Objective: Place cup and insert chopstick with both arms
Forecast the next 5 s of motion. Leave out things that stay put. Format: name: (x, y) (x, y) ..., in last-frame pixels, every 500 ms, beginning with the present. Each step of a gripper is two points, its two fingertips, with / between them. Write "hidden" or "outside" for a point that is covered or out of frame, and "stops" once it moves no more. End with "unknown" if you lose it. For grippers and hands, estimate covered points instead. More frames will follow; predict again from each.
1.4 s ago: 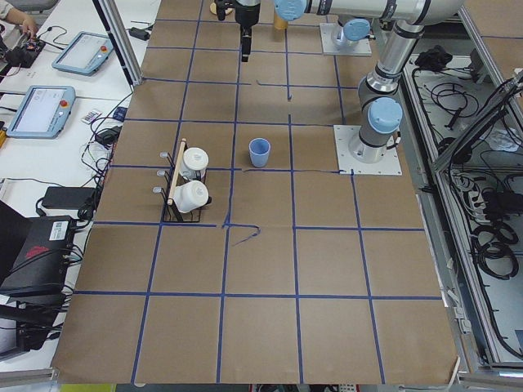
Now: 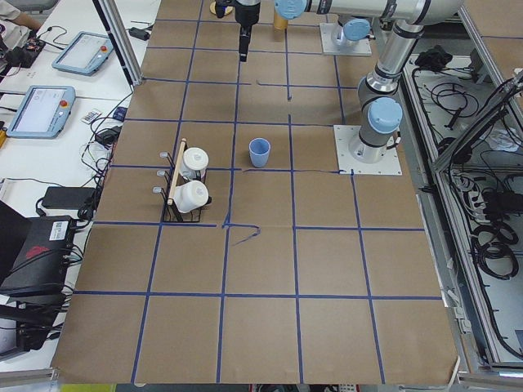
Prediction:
blue plastic cup: (259, 153) (259, 153) (259, 153) (259, 153) (259, 153) (259, 153) (259, 151) (260, 148) (260, 145) (261, 110) (264, 87)
robot's left gripper: (244, 62)/(246, 47) (245, 63)/(247, 48) (245, 66)/(248, 51) (247, 98)/(251, 81) (257, 144)/(257, 125) (259, 161)/(258, 142) (262, 167)/(261, 150) (261, 168)/(260, 158) (262, 153)/(262, 152) (264, 116)/(263, 115) (269, 84)/(269, 83)

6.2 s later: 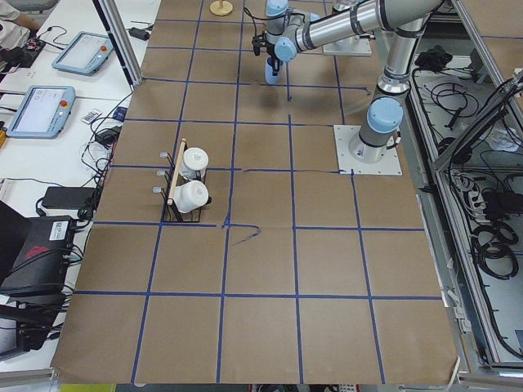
pink chopstick: hidden hidden hidden hidden hidden hidden hidden hidden (265, 44) (269, 49) (275, 57)
robot's left gripper: (275, 77)/(275, 77) (274, 79)/(274, 78) (274, 80)/(274, 78) (271, 78)/(269, 69) (254, 67)/(253, 52) (247, 71)/(248, 55) (251, 73)/(252, 57) stops
robot's right gripper: outside outside outside outside outside outside outside (262, 11)/(264, 12) (268, 22)/(270, 22) (273, 27)/(275, 27) (273, 28)/(279, 27)

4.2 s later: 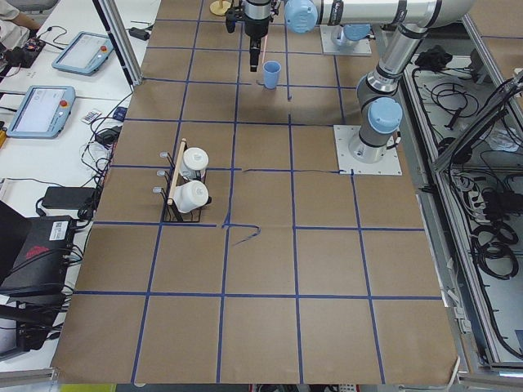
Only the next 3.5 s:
pink chopstick: (265, 44) (271, 52) (278, 60) stops
robot's right gripper: (270, 24)/(272, 24) (274, 28)/(276, 28) (270, 27)/(282, 26) (266, 14)/(281, 12) outside outside outside outside

